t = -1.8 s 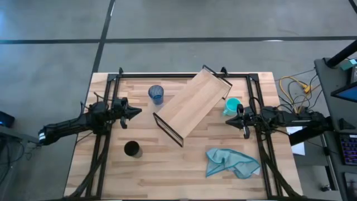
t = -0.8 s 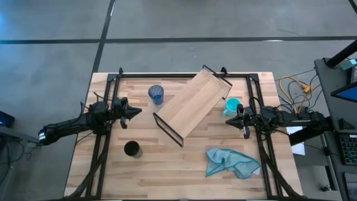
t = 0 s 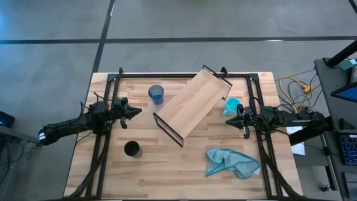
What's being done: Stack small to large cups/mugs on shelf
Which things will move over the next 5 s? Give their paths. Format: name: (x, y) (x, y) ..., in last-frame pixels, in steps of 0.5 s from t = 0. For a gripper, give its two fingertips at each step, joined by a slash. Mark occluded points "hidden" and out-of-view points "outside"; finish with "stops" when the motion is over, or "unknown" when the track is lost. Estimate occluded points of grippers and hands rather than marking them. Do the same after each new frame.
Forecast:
robot's left gripper: (142, 111)/(142, 111) (142, 111)/(142, 111) (142, 111)/(142, 111) (136, 97)/(136, 97) (138, 78)/(138, 78) (146, 79)/(146, 79) (139, 74)/(139, 74) (139, 75)/(139, 75) (139, 75)/(139, 75) (141, 75)/(141, 75) (144, 76)/(144, 76)
robot's right gripper: (226, 122)/(226, 122) (226, 113)/(226, 113) (226, 113)/(226, 113) (238, 99)/(238, 99) (218, 87)/(218, 87) (219, 84)/(219, 84) (229, 76)/(229, 76) (229, 78)/(229, 77) (228, 93)/(230, 89) (237, 107)/(239, 104) (235, 111)/(237, 108)

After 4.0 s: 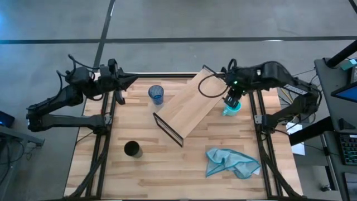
teal mug: (232, 107) (232, 107) (232, 107) (232, 107) (232, 107) (232, 107) (229, 106) (213, 105) (197, 103) (186, 109) (182, 115)
robot's right gripper: (228, 93)/(230, 89) (237, 107)/(239, 104) (235, 111)/(237, 108) (233, 113)/(235, 110) (233, 112)/(234, 110) (234, 114)/(235, 111) (233, 112)/(233, 111) (222, 97)/(222, 97) (201, 102)/(201, 102) (191, 113)/(191, 113) (185, 118)/(185, 118)

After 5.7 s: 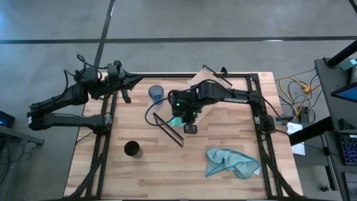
robot's left gripper: (144, 75)/(144, 75) (144, 75)/(144, 75) (145, 75)/(145, 75) (147, 87)/(147, 87) (151, 95)/(151, 95) (158, 97)/(158, 97) (161, 98)/(161, 98) stops
robot's right gripper: (183, 122)/(183, 122) (183, 124)/(183, 121) (182, 122)/(182, 120) (191, 110)/(191, 107) (200, 98)/(200, 95) stops

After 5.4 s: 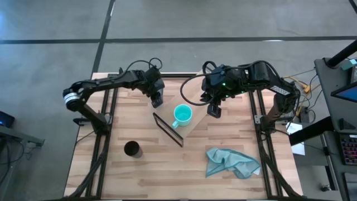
blue translucent cup: (156, 94) (156, 94) (156, 94) (156, 92) (156, 91) (157, 90) (157, 89) (161, 77) (176, 80) (185, 87) (188, 93)
robot's left gripper: (161, 97)/(161, 97) (160, 96)/(160, 96) (160, 97)/(160, 97) (160, 94)/(160, 95) (158, 90)/(161, 94) (157, 92)/(160, 96) (159, 92)/(159, 92) (160, 76)/(160, 76) (174, 81)/(174, 81) (185, 88)/(185, 88) (187, 96)/(187, 96)
robot's right gripper: (201, 100)/(201, 97) (201, 100)/(201, 97) (201, 100)/(201, 97) (202, 100)/(202, 98) (204, 101)/(205, 99) (204, 101)/(205, 99) (204, 101)/(205, 99) (205, 100)/(205, 97) (206, 88)/(207, 85) (207, 84)/(209, 82) (214, 86)/(216, 84)

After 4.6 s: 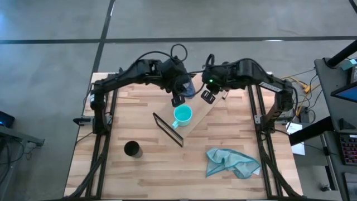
blue translucent cup: (186, 89) (188, 94) (190, 99) (191, 98) stops
robot's left gripper: (186, 90)/(186, 90) (188, 97)/(188, 97) (190, 100)/(190, 100) (191, 101)/(191, 102) (195, 99)/(195, 102) (193, 94)/(194, 96) (156, 128)/(158, 130) (147, 156)/(149, 158) (139, 156)/(142, 157) (138, 153)/(141, 154) (142, 155)/(142, 155)
robot's right gripper: (208, 85)/(210, 83) (216, 85)/(218, 83) (222, 82)/(223, 80) (224, 85)/(225, 83) (224, 85)/(225, 83) (221, 90)/(222, 88) (208, 93)/(208, 91) (207, 95)/(207, 93) (210, 97)/(211, 95) (213, 102)/(213, 100) (213, 112)/(213, 109)

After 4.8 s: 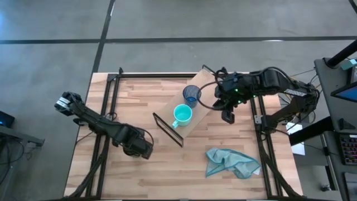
black cup: (133, 149) (148, 141) (173, 147) (191, 153) (180, 156) (174, 157) (176, 158) (181, 160) (185, 163) stops
robot's left gripper: (137, 152)/(139, 153) (154, 160)/(155, 160) (186, 158)/(186, 158) (191, 151)/(191, 151) (180, 156)/(180, 156) (176, 163)/(176, 163) (179, 164)/(179, 165) (189, 166)/(191, 169) (192, 163)/(194, 166) (179, 140)/(181, 143) (168, 137)/(170, 141)
robot's right gripper: (213, 109)/(213, 106) (213, 112)/(213, 110) (213, 113)/(213, 110) (219, 119)/(219, 117) (217, 122)/(217, 120) (212, 130)/(212, 127) (212, 134)/(212, 131) (214, 139)/(214, 137) (215, 156)/(213, 153) (203, 163)/(201, 160) (191, 168)/(190, 165)

